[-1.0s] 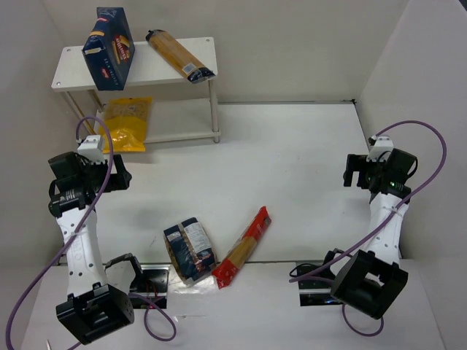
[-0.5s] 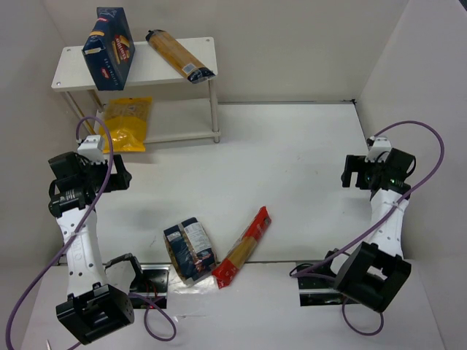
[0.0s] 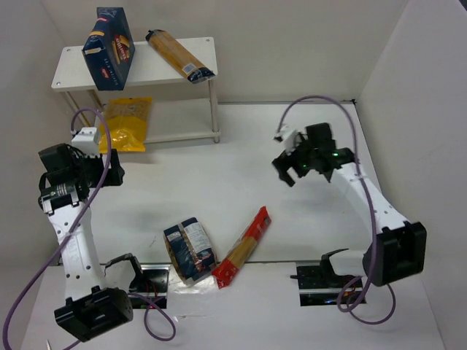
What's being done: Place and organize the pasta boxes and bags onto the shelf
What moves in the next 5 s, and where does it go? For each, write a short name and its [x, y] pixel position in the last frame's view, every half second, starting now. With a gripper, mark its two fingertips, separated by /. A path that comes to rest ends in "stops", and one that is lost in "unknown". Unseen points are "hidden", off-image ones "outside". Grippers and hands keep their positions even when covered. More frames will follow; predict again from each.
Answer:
red spaghetti bag: [243, 248] [243, 248] [242, 248] [243, 244] [248, 215] [249, 195] [243, 186] [211, 182] [203, 160] [194, 160] [184, 132]
dark blue short pasta bag: [190, 250] [190, 250] [190, 250] [184, 243] [146, 199] [124, 174] stops
robot's left gripper: [95, 171]/[123, 171] [90, 181]/[118, 178] [86, 181]/[114, 178] [82, 183]/[111, 178] [82, 183]/[110, 178] [81, 183]/[110, 178] [80, 183]/[108, 178] [74, 183]/[103, 177] [69, 186]/[99, 178] [66, 186]/[97, 177] [63, 188]/[94, 178]
robot's right gripper: [281, 178]/[297, 160] [262, 222]/[256, 198] [259, 241]/[247, 219] [263, 247]/[250, 227] [246, 238]/[244, 230] [278, 194]/[280, 187] [259, 197]/[261, 191] [222, 186]/[225, 179] [211, 171]/[217, 166] [200, 174]/[206, 168] [188, 150]/[196, 145]

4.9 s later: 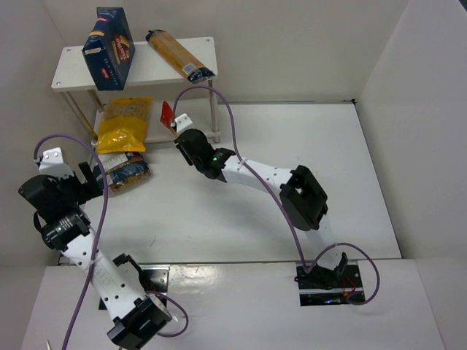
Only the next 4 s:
red spaghetti bag: [183, 134] [190, 118] [190, 112] [190, 112] [192, 120] stops
robot's right gripper: [189, 151]/[196, 146] [191, 133]/[199, 130] [189, 120]/[198, 118] [192, 128]/[200, 126] [185, 123]/[201, 120] [179, 120]/[202, 115] [150, 177]/[171, 162] [209, 214]/[222, 191] unknown

